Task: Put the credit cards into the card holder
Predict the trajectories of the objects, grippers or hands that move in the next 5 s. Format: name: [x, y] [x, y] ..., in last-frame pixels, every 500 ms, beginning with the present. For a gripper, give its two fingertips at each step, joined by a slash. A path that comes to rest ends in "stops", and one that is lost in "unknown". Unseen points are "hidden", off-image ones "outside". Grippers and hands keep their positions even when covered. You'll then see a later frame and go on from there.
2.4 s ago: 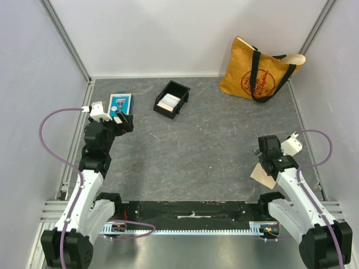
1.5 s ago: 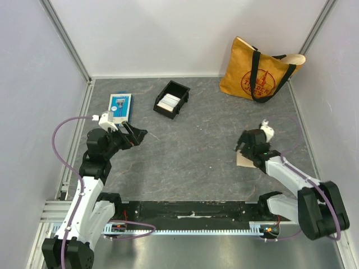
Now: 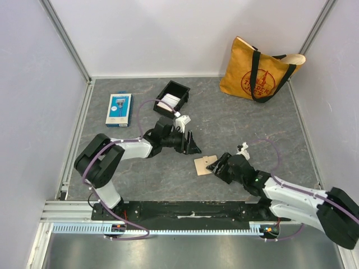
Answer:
beige card holder: [206, 165] [202, 172] [200, 177] [199, 177] [199, 177] [198, 175] [198, 169] [198, 168] [194, 166] [192, 165] [191, 165]
robot's left gripper: [195, 149]/[201, 152] [196, 168]/[199, 169] [196, 179]/[202, 182] [189, 153]/[199, 156] [194, 159]/[203, 162] [195, 163]/[199, 165] [186, 170]/[189, 171] [181, 158]/[191, 159] [181, 153]/[189, 154] [186, 155]/[190, 156] [187, 161]/[187, 161]
robot's right gripper: [207, 168]/[215, 174] [204, 161]/[211, 164] [205, 152]/[214, 154] [211, 176]/[220, 179] [198, 190]/[207, 193] [194, 183]/[201, 187] [199, 164]/[209, 167] [202, 165]/[209, 166] [204, 162]/[204, 162] [200, 161]/[200, 161] [201, 158]/[201, 158]

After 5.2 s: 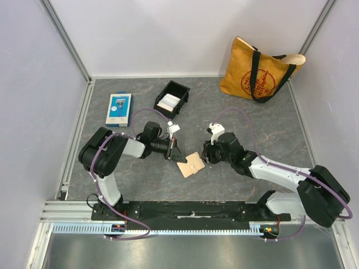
beige card holder: [191, 165] [190, 166] [188, 165] [187, 165] [187, 166] [187, 166] [187, 168] [186, 165] [181, 167] stops
robot's left gripper: [187, 161]/[187, 161] [186, 162]/[186, 162] [185, 163]/[185, 163] [184, 162]/[184, 162] [184, 162]/[184, 162] [184, 162]/[184, 162] [185, 164]/[185, 164] [182, 160]/[182, 160] [174, 165]/[176, 165] [163, 149]/[175, 148] [155, 147]/[169, 144]
robot's right gripper: [200, 156]/[206, 153] [195, 166]/[200, 164] [192, 171]/[197, 168] [189, 170]/[191, 169] [187, 171]/[187, 171] [187, 171]/[187, 171] [189, 179]/[189, 179] [190, 190]/[192, 186] [193, 170]/[204, 166] [185, 121]/[200, 121] [181, 95]/[195, 98]

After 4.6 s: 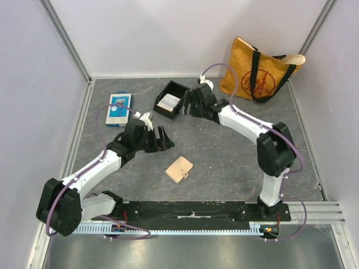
black box of cards: [172, 99] [172, 99] [172, 99] [173, 99] [178, 102] [184, 107] [191, 112] [198, 121] [203, 130] stops
robot's left gripper: [161, 146]/[173, 144] [154, 146]/[168, 144] [150, 145]/[165, 143] [149, 145]/[165, 144] [149, 145]/[165, 144] [150, 145]/[165, 144] [151, 145]/[166, 143] [153, 146]/[167, 144] [156, 145]/[170, 144] [159, 147]/[172, 147] [160, 148]/[174, 148]
robot's right gripper: [184, 111]/[198, 113] [179, 94]/[193, 97] [183, 92]/[197, 95] [184, 94]/[198, 96] [189, 99]/[202, 100] [200, 106]/[207, 106] [208, 111]/[209, 111] [217, 118]/[218, 118] [220, 125]/[221, 125] [221, 125]/[222, 124] [220, 128]/[224, 125]

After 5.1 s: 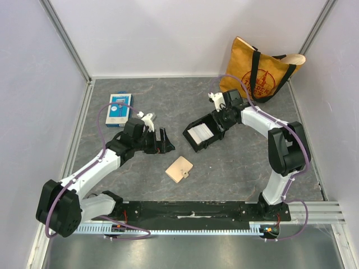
robot's left gripper: [160, 148]/[174, 148] [161, 152]/[174, 151] [168, 158]/[168, 158] [171, 164]/[171, 164] [171, 165]/[171, 165] [172, 166]/[172, 166] [180, 175]/[180, 175] [173, 169]/[182, 167] [175, 152]/[189, 150] [183, 149]/[189, 148] [187, 149]/[192, 148]
robot's right gripper: [219, 129]/[225, 125] [219, 112]/[228, 109] [183, 164]/[189, 163] [180, 167]/[187, 168] [186, 173]/[188, 173] [192, 176]/[193, 176] [198, 166]/[199, 166] [191, 158]/[197, 157] [197, 124]/[214, 121] [198, 127]/[212, 124] [198, 127]/[211, 125]

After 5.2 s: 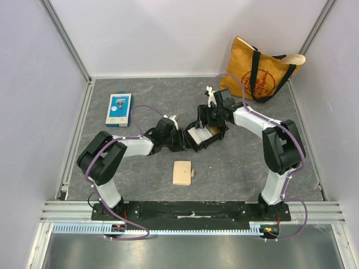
dark credit card: hidden hidden hidden hidden hidden hidden hidden hidden [208, 127] [210, 124] [213, 116]
robot's right gripper: [197, 127]/[210, 126] [196, 130]/[208, 128] [196, 130]/[207, 128] [198, 128]/[208, 127] [198, 128]/[210, 127] [198, 130]/[209, 129] [198, 129]/[207, 128] [201, 128]/[205, 128] [203, 127]/[205, 127] [207, 125]/[207, 125] [211, 118]/[211, 118]

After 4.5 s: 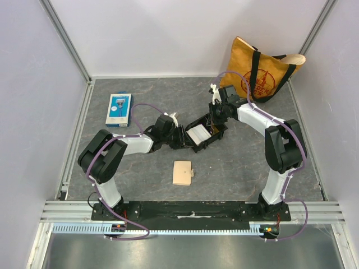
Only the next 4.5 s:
dark credit card: [210, 124] [213, 116] [220, 141] [220, 165] [219, 170] [206, 166] [195, 167] [192, 171] [192, 173] [188, 171]
robot's left gripper: [189, 146]/[193, 145] [187, 147]/[193, 145] [182, 148]/[189, 146] [175, 149]/[182, 147] [173, 152]/[180, 150] [175, 154]/[175, 153] [169, 162]/[169, 162] [170, 167]/[170, 167] [170, 170]/[170, 170] [173, 172]/[173, 172]
robot's right gripper: [208, 125]/[208, 125] [212, 116]/[212, 116] [223, 132]/[223, 132] [220, 164]/[220, 164] [218, 167]/[219, 166] [213, 165]/[213, 165] [185, 167]/[185, 167] [194, 169]/[194, 169] [194, 171]/[194, 171] [190, 170]/[190, 170]

